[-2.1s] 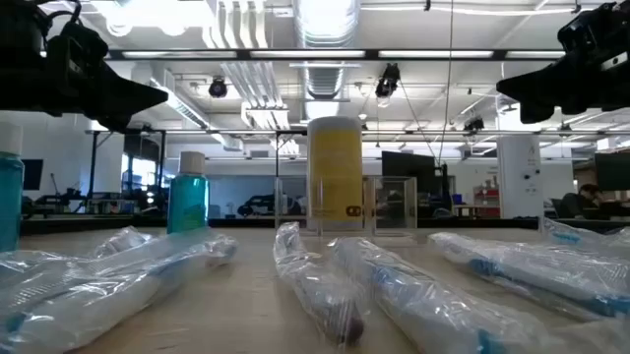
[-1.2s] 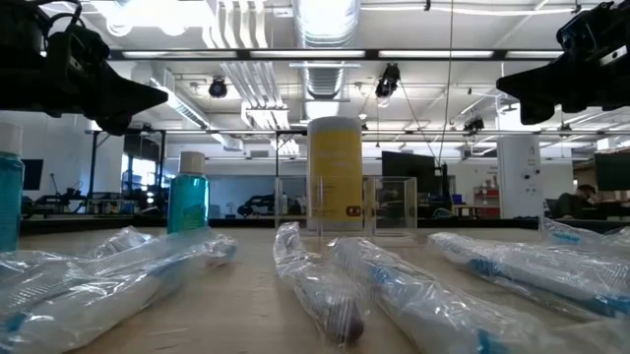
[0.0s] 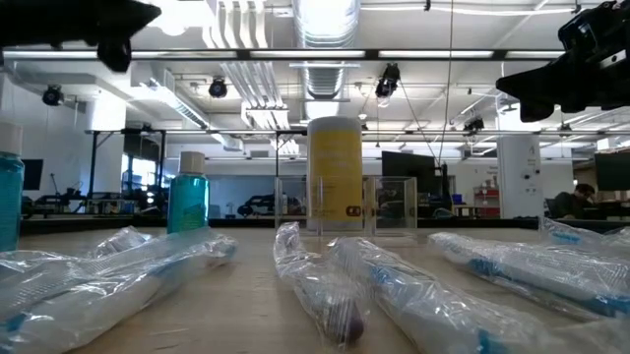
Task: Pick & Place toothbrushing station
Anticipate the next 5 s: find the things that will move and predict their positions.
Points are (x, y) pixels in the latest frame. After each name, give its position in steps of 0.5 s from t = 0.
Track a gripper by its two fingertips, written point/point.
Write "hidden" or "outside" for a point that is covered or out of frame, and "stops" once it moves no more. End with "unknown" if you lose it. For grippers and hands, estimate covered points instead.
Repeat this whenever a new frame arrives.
small blue mouthwash bottle: (189, 200) (189, 200) (189, 200) (189, 200) (189, 200) (189, 200) (189, 200) (188, 200) (187, 200) (186, 200) (203, 169)
robot's left gripper: (174, 18)/(174, 18) outside (214, 52)/(215, 47) (182, 116)/(186, 103) (187, 144)/(197, 139) (186, 156)/(195, 153) (190, 159)/(198, 155) (182, 175)/(188, 174) (189, 175)/(197, 173) (193, 174)/(196, 174) (210, 154)/(211, 151)
robot's right gripper: (497, 84)/(497, 84) (497, 84)/(497, 84) (497, 65)/(497, 65) stops

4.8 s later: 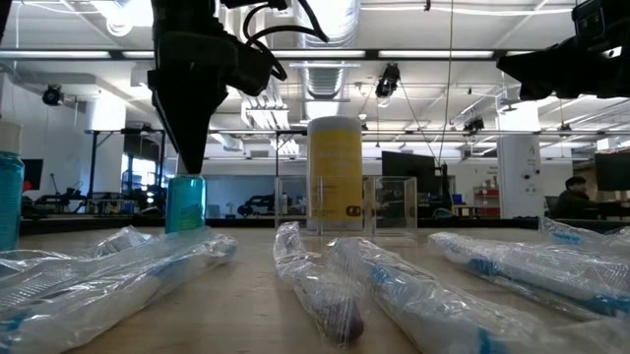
small blue mouthwash bottle: (186, 200) (228, 124) (203, 76) (190, 94) (281, 95) (343, 120) (335, 153) (336, 174) (333, 194) (332, 203) (333, 203)
robot's left gripper: (194, 173)/(196, 172) (227, 92)/(228, 86) (192, 57)/(194, 50) (188, 72)/(190, 65) (280, 77)/(280, 72) (338, 101)/(336, 99) (330, 136)/(327, 135) (333, 156)/(331, 156) (330, 173)/(328, 173) (331, 180)/(329, 181) (334, 182)/(331, 183)

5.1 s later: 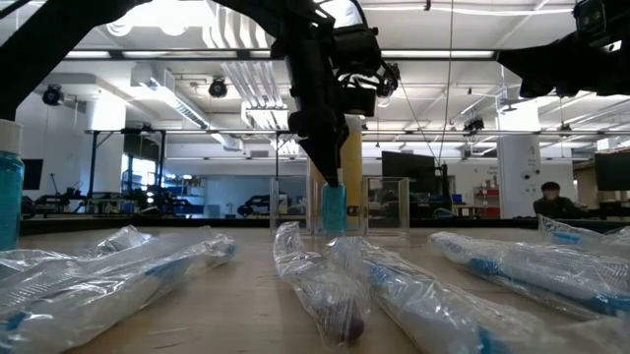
robot's left gripper: (334, 181)/(331, 183) (335, 168)/(332, 170) (302, 96)/(299, 94) outside (162, 48)/(162, 48) (156, 87)/(156, 87) (160, 82)/(159, 81) (215, 0)/outside (190, 8)/(190, 7) (178, 6)/(178, 6) (167, 34)/(166, 34)
robot's right gripper: (498, 57)/(498, 57) (498, 57)/(498, 57) (498, 57)/(498, 57) (498, 57)/(498, 57) (498, 57)/(498, 57) (498, 57)/(498, 57) (498, 57)/(498, 57) (498, 52)/(498, 52) outside (511, 5)/(511, 6) outside

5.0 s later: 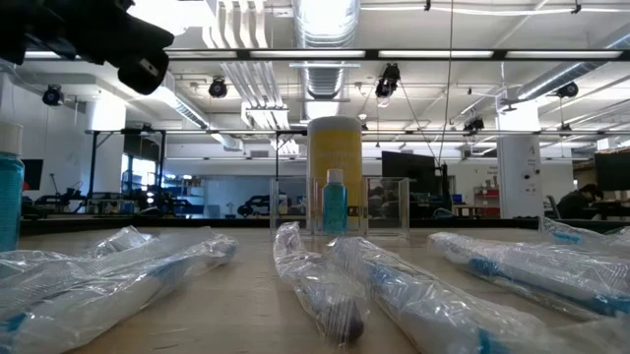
small blue mouthwash bottle: hidden hidden hidden hidden hidden hidden hidden hidden (487, 51) (426, 58) (367, 91)
robot's left gripper: (167, 34)/(166, 34) (161, 26)/(160, 26) (160, 33)/(159, 32) (158, 39)/(157, 38) (154, 38)/(153, 37) (151, 36)/(149, 35) (151, 36)/(149, 35) (151, 36)/(149, 35) (151, 36)/(149, 35) (152, 37)/(150, 36) (154, 41)/(153, 41)
robot's right gripper: outside outside outside outside outside outside outside outside (601, 48)/(596, 56) (408, 26)/(407, 32) (369, 72)/(368, 77)

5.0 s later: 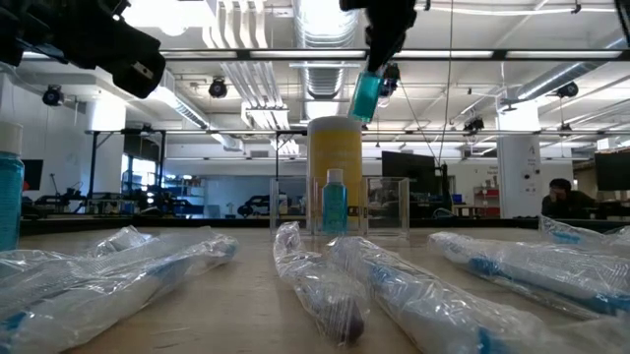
small blue mouthwash bottle: (367, 91) (338, 124) (333, 147) (327, 160) (325, 177) (324, 186) (323, 195) (322, 201) stops
robot's right gripper: (369, 72)/(368, 77) (339, 104)/(337, 108) (332, 127)/(330, 129) (326, 138)/(324, 141) (321, 162)/(319, 163) (317, 175)/(315, 176) (320, 184)/(318, 185) (320, 174)/(317, 176) (320, 131)/(317, 135) outside outside

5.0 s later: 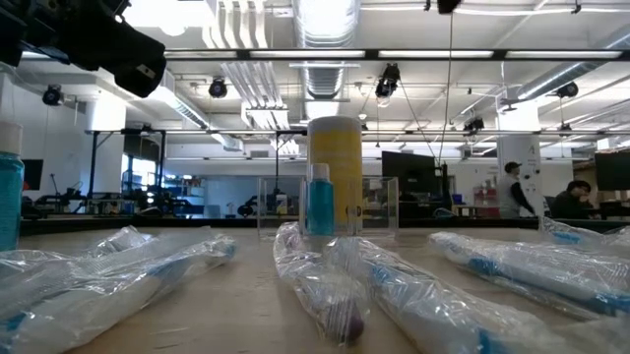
robot's left gripper: (159, 46)/(157, 44) (163, 42)/(161, 40) outside outside (43, 41)/outside (59, 68)/outside (41, 119)/outside (33, 115)/outside (19, 140)/outside (17, 147)/outside (7, 147)/outside
robot's right gripper: outside (451, 15)/(450, 16) (455, 33)/(455, 33) (454, 25)/(454, 25) (451, 33)/(451, 33) (442, 54)/(442, 54) (432, 64)/(432, 64) (431, 67)/(431, 67) (430, 61)/(430, 61) stops

